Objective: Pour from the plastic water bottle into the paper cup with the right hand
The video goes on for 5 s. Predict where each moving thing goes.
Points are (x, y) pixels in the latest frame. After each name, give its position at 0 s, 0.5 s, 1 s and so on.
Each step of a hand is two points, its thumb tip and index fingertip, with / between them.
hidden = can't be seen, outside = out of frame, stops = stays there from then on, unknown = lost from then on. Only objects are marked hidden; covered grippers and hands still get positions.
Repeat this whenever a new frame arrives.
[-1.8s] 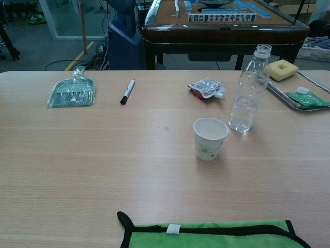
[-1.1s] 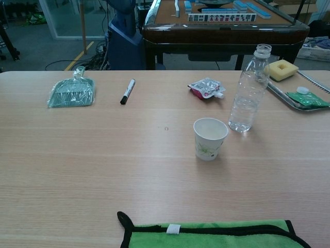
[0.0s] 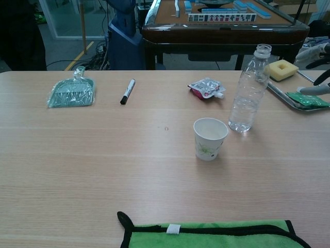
right robot hand: (299, 91)/(295, 61) (277, 96)/(270, 69) (261, 105)/(255, 78) (248, 109)/(245, 83) (241, 112)/(237, 86) (239, 115)/(234, 90) (238, 117)/(236, 93) (237, 116)/(238, 94) (239, 112)/(239, 87) (248, 115)/(242, 87) (257, 119)/(246, 94)

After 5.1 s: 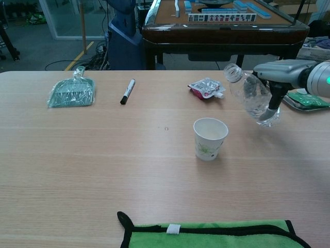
clear plastic water bottle: (254, 96) (259, 96) (260, 101) (262, 103) (264, 103) (262, 102) (258, 101) (256, 103) (253, 104) (253, 99) (261, 87)
right robot hand: (259, 120)/(247, 95) (268, 117)/(253, 93) (273, 119)/(256, 95) (278, 120)/(259, 96) (282, 117)/(260, 95) (282, 113)/(258, 93) (279, 110)/(254, 92) (275, 113)/(252, 94) (269, 120)/(250, 98) (259, 122)/(249, 99) (253, 115)/(252, 89)

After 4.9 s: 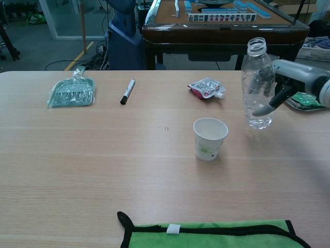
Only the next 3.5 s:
clear plastic water bottle: (258, 86) (270, 92) (271, 98) stops
right robot hand: (253, 114)/(251, 88) (257, 117)/(258, 91) (257, 122)/(259, 97) (262, 126)/(261, 99) (276, 125)/(272, 86) (303, 118)/(299, 74) (329, 111)/(326, 69) outside

